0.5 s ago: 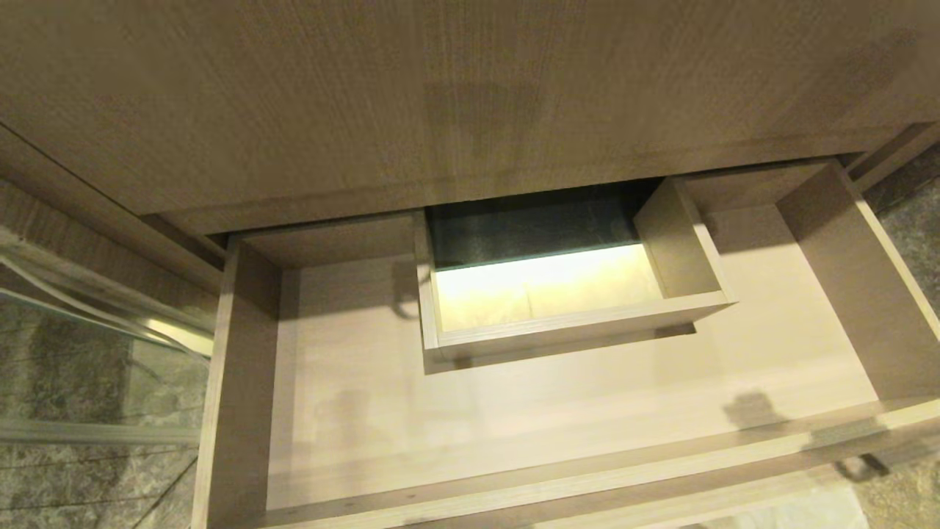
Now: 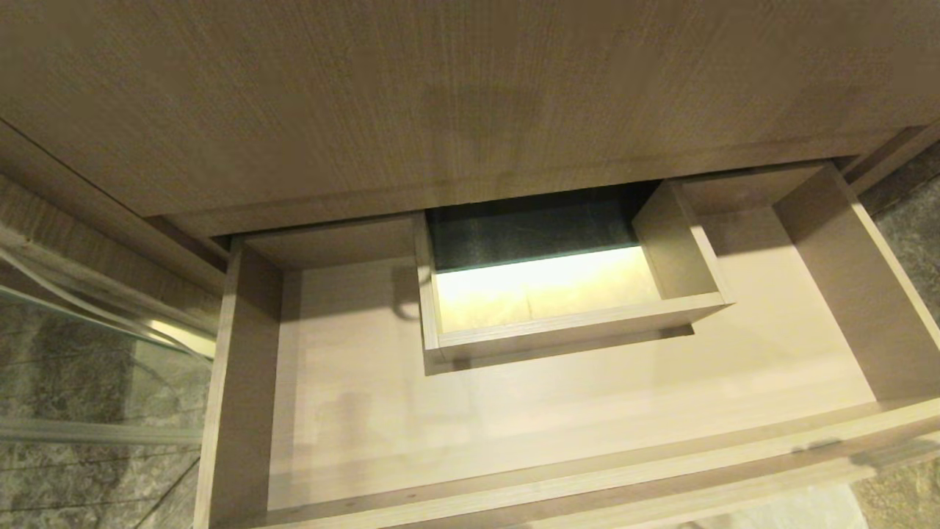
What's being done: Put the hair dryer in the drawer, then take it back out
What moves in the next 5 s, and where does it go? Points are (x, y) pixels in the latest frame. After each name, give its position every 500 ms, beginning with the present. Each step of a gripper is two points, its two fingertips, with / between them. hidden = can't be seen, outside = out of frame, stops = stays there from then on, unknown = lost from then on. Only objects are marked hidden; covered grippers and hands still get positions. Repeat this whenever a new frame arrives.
light wooden drawer: (567, 350) (567, 350) (567, 350) (566, 347) (553, 311) (540, 272) (528, 225) (526, 215) stops
robot's right gripper: outside outside outside (938, 485)/outside (903, 439)/(905, 438) (836, 319)/(838, 319) (794, 259)/(796, 259) (801, 266)/(803, 266) (797, 283)/(799, 282) (841, 354)/(843, 354) (892, 515)/(894, 514)

